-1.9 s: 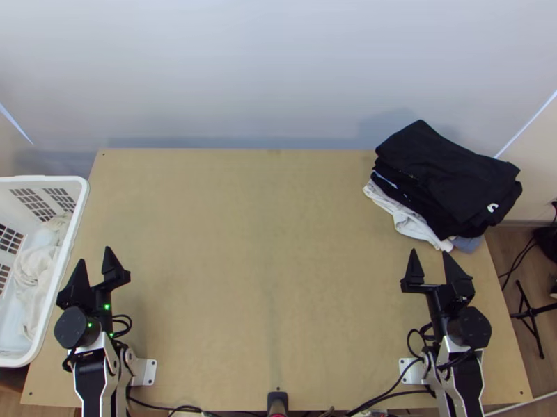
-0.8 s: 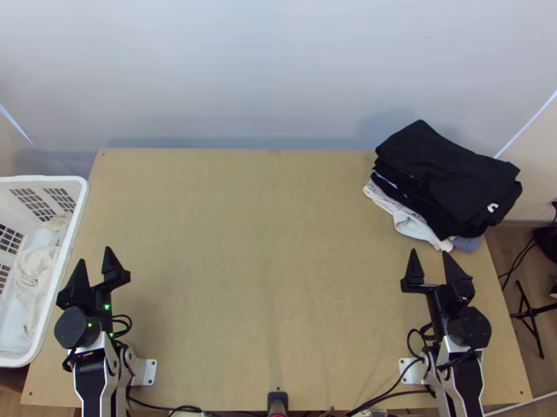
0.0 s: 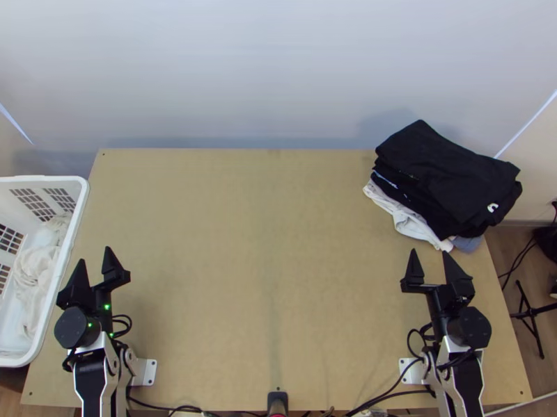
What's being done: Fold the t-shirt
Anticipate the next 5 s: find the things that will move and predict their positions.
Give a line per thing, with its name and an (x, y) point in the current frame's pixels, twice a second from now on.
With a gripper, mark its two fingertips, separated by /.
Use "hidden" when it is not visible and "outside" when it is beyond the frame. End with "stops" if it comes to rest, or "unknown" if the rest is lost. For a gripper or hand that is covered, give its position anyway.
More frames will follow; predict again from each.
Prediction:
robot's left gripper: (90, 262)/(116, 249) (90, 262)/(116, 249) (90, 262)/(116, 249) (90, 262)/(116, 249) (90, 262)/(116, 249) (89, 262)/(116, 249) (84, 253)/(117, 245) (60, 230)/(100, 224) (8, 224)/(49, 213) outside/(30, 235) (13, 259)/(39, 248)

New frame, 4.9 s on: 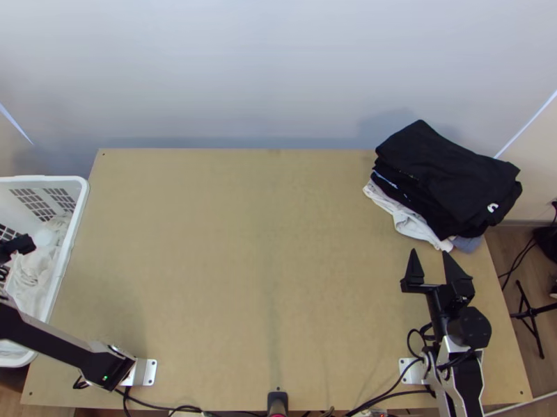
white printed t-shirt: (37, 278) (37, 278) (37, 278) (27, 268) (26, 218) (85, 232) (158, 263) (181, 273) (226, 276) (235, 277) (235, 277)
robot's left gripper: (11, 257)/(37, 246) (21, 265)/(45, 256) (32, 265)/(39, 262) (0, 233)/(0, 233) outside (73, 177)/(73, 177) (219, 261)/(219, 261) (291, 279)/(291, 279) (342, 247)/(357, 259) (265, 209)/(291, 231) (164, 253)/(183, 269)

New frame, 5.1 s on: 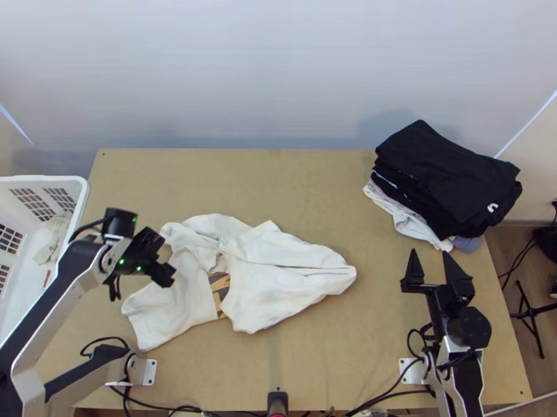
white printed t-shirt: (235, 277) (235, 277) (229, 268) (235, 262) (252, 262) (254, 262) stops
robot's left gripper: (158, 258)/(176, 273) (163, 259)/(180, 273) (172, 250)/(172, 250) (165, 204)/(165, 204) (261, 247)/(261, 247) (327, 290)/(328, 290) (317, 259)/(342, 285) (225, 208)/(254, 222) (149, 205)/(182, 206) (134, 201)/(167, 199) (132, 201)/(165, 199)
robot's right gripper: (409, 249)/(442, 251) (409, 249)/(442, 251) (409, 249)/(442, 251) (409, 249)/(442, 251) (409, 249)/(442, 251) (409, 249)/(442, 251) (409, 249)/(442, 251) (409, 249)/(442, 251) (408, 250)/(440, 251) (368, 265)/(395, 257) (323, 309)/(338, 293)

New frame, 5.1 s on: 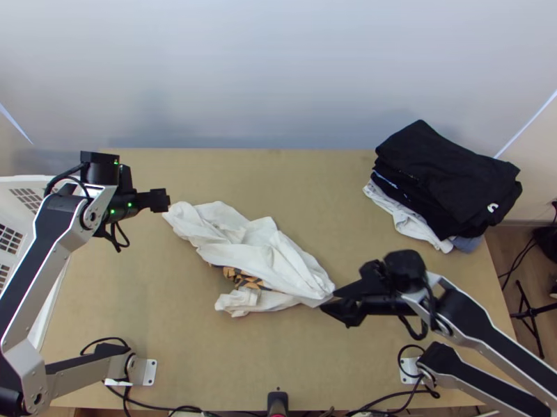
white printed t-shirt: (258, 261) (258, 261) (258, 261) (258, 261) (259, 260) (259, 260) (261, 256) (264, 232) (253, 163) (253, 118) (256, 109)
robot's left gripper: (132, 202)/(165, 199) (128, 203)/(162, 200) (128, 205)/(162, 202) (126, 207)/(159, 206) (160, 214)/(188, 224) (171, 203)/(195, 215) (179, 215)/(182, 216) (153, 168)/(153, 168) (96, 85)/(96, 85) (14, 23)/(14, 23) outside
robot's right gripper: (317, 309)/(332, 295) (309, 296)/(324, 285) (305, 292)/(319, 283) (308, 275)/(310, 275) (319, 256)/(320, 256) (321, 250)/(322, 250) (324, 244)/(325, 244) (341, 208)/(342, 208) (381, 101)/(381, 101) outside outside

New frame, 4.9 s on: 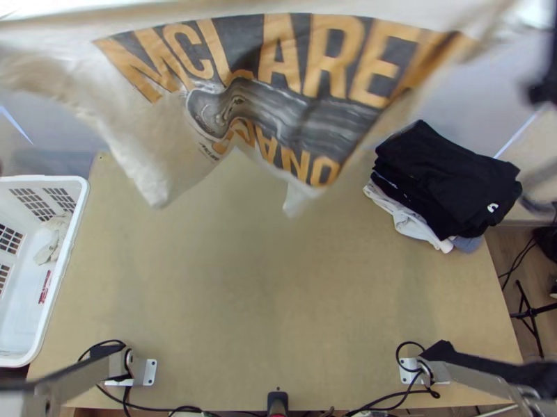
white printed t-shirt: (252, 83) (269, 213) (274, 299) (268, 299) (267, 264) (266, 238) stops
robot's left gripper: outside outside (115, 235)/(115, 235) (161, 208)/(161, 208) (167, 171)/(167, 171) (154, 154)/(166, 148) (133, 146)/(157, 134) (123, 172)/(150, 162) (122, 182)/(150, 172) (117, 200)/(147, 192) (115, 234)/(146, 235)
robot's right gripper: outside outside (390, 220)/(391, 220) (350, 206)/(350, 206) (346, 161)/(347, 161) (349, 128)/(360, 130) (361, 155)/(386, 169) (373, 272)/(393, 290) (368, 302)/(381, 311) (353, 295)/(369, 303) (353, 298)/(360, 301)

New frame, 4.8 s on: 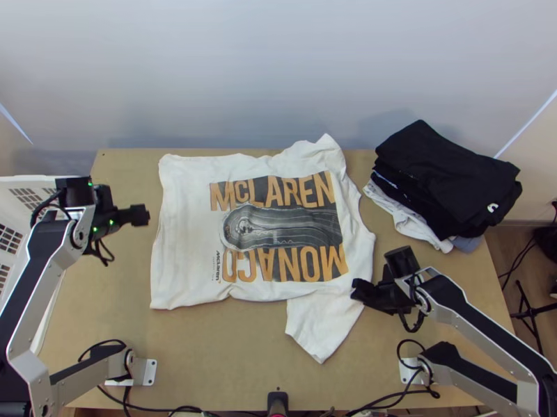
white printed t-shirt: (265, 235) (265, 235) (265, 235) (265, 235) (263, 222) (258, 200) (254, 141) (266, 119) (272, 196) (274, 294) (274, 295)
robot's left gripper: (115, 216)/(146, 212) (120, 259)/(147, 269) (133, 299)/(154, 309) (148, 304)/(164, 310) (158, 294)/(158, 294) (145, 218)/(145, 218) (84, 123)/(84, 123) outside outside (121, 230)/(121, 230) (147, 216)/(147, 216)
robot's right gripper: (349, 297)/(363, 304) (358, 295)/(359, 296) (359, 294)/(359, 294) (359, 293)/(359, 293) (361, 286)/(361, 286) (368, 218)/(369, 218) (400, 94)/(401, 94) (524, 23)/(525, 23) outside (393, 196)/(393, 196) (351, 199)/(351, 199)

